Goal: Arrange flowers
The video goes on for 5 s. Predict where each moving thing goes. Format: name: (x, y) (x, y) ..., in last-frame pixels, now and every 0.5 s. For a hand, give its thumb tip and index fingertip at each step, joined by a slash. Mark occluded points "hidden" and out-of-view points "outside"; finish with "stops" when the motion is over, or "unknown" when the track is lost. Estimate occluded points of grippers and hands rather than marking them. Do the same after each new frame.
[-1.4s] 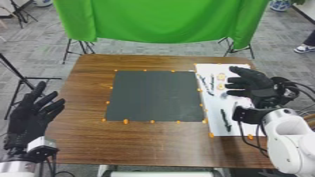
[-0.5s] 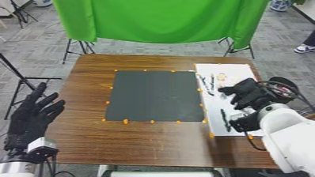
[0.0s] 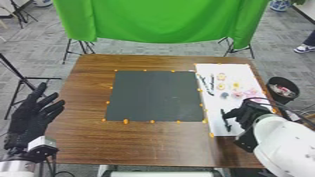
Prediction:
left black-gloved robot hand: (44, 84)/(57, 95) (46, 83)/(59, 94) (47, 82)/(60, 92) (49, 81)/(62, 92) (50, 81)/(63, 92) (50, 81)/(62, 92) (48, 82)/(61, 93) stops
right black-gloved robot hand: (223, 117)/(237, 121) (222, 121)/(234, 124) (221, 124)/(231, 126) (220, 127)/(229, 128) (222, 126)/(229, 127) (224, 126)/(230, 126) (225, 128)/(230, 126) (225, 128)/(231, 126) (223, 125)/(232, 127) (221, 124)/(233, 127) (223, 126)/(232, 127)

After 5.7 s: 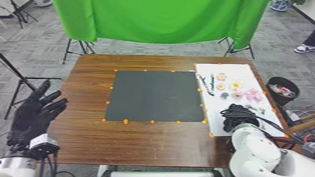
left black-gloved robot hand: (47, 82)/(60, 92) (47, 83)/(60, 93) (47, 84)/(60, 94) (47, 85)/(60, 95) (37, 85)/(50, 95) (32, 87)/(46, 97) (42, 76)/(55, 86) (49, 68)/(62, 79) (53, 65)/(66, 76) (53, 66)/(65, 77) (41, 77)/(54, 88)
right black-gloved robot hand: (225, 129)/(230, 126) (228, 128)/(232, 125) (230, 128)/(235, 123) (233, 127)/(237, 122) (214, 107)/(219, 103) (167, 88)/(173, 85) (140, 99)/(146, 97) (125, 107)/(131, 106) (128, 112)/(133, 110) (125, 111)/(133, 110) (121, 100)/(135, 99)

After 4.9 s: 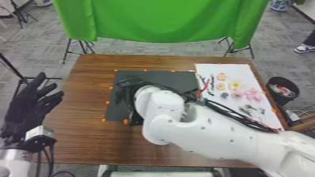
branching sprig with pale buds: (253, 113) hidden hidden hidden (253, 113) (253, 113) (253, 114) (253, 109) (231, 89) (200, 82) (158, 97)
left black-gloved robot hand: (43, 74)/(56, 86) (36, 87)/(49, 97) (38, 90)/(51, 101) (45, 87)/(57, 98) (43, 87)/(56, 98) (42, 88)/(54, 98) (44, 88)/(57, 98) (47, 87)/(59, 97) (40, 88)/(53, 98) (39, 85)/(52, 96) (47, 78)/(59, 89)
right black-gloved robot hand: (117, 103)/(129, 102) (139, 87)/(157, 89) (200, 95)/(216, 97) (229, 104)/(243, 106) (243, 110)/(255, 112) (248, 113)/(260, 115) (251, 115)/(260, 117) (253, 114)/(259, 114) (230, 96)/(236, 95) (201, 90)/(207, 88) (162, 104)/(167, 102)

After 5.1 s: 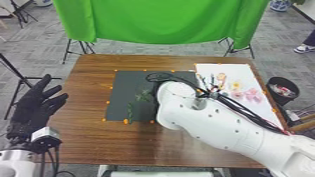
branching sprig with pale buds: (150, 100) (152, 106) (150, 108) stops
left black-gloved robot hand: (48, 76)/(61, 88) (54, 73)/(66, 84) (57, 72)/(68, 83) (59, 72)/(69, 84) (55, 76)/(67, 87) (52, 79)/(64, 90) (49, 82)/(61, 93) (53, 79)/(65, 90) (58, 78)/(69, 89) stops
right black-gloved robot hand: (154, 107)/(159, 105) (154, 113)/(159, 111) (151, 115)/(157, 113) (149, 116)/(155, 114) (164, 104)/(173, 104) (180, 93)/(191, 93) (196, 81)/(209, 83) (197, 85)/(211, 86) (199, 88)/(213, 88) (205, 90)/(214, 89) (214, 91)/(220, 89)

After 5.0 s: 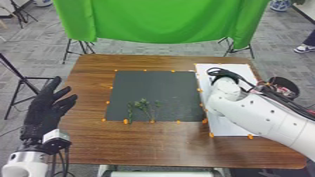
dark green forked sprig: hidden hidden hidden (190, 92) (186, 97) (180, 102) (175, 108) stops
left black-gloved robot hand: (58, 78)/(69, 88) (56, 81)/(68, 91) (51, 83)/(63, 94) (51, 83)/(63, 94) (52, 84)/(64, 95) (53, 84)/(64, 95) (54, 85)/(65, 95) (53, 86)/(64, 96) (53, 86)/(64, 96) (55, 84)/(66, 95) (56, 84)/(68, 95)
right black-gloved robot hand: (214, 91)/(220, 89) (217, 88)/(222, 86) (208, 78)/(214, 76) (192, 92)/(198, 90) (185, 101)/(191, 99) (180, 107)/(186, 105) (176, 114)/(182, 112) (173, 105)/(185, 105) (187, 89)/(200, 93) (211, 83)/(221, 88) (217, 88)/(227, 91)

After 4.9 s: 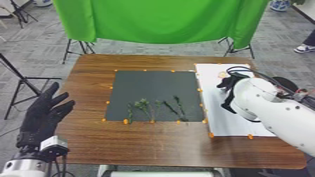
left black-gloved robot hand: (56, 84)/(67, 95) (57, 84)/(68, 95) (59, 83)/(69, 93) (61, 83)/(71, 93) (61, 83)/(71, 93) (48, 87)/(60, 97) (33, 93)/(45, 102) (35, 87)/(48, 97) (45, 77)/(56, 88) (50, 71)/(62, 82) (51, 71)/(62, 82)
right black-gloved robot hand: (218, 87)/(227, 90) (215, 92)/(226, 94) (214, 98)/(225, 94) (213, 99)/(223, 94) (215, 98)/(223, 94) (201, 86)/(207, 83) (147, 85)/(152, 82) (111, 102)/(116, 98) (117, 107)/(122, 103) (120, 110)/(126, 106) (117, 113)/(127, 107)

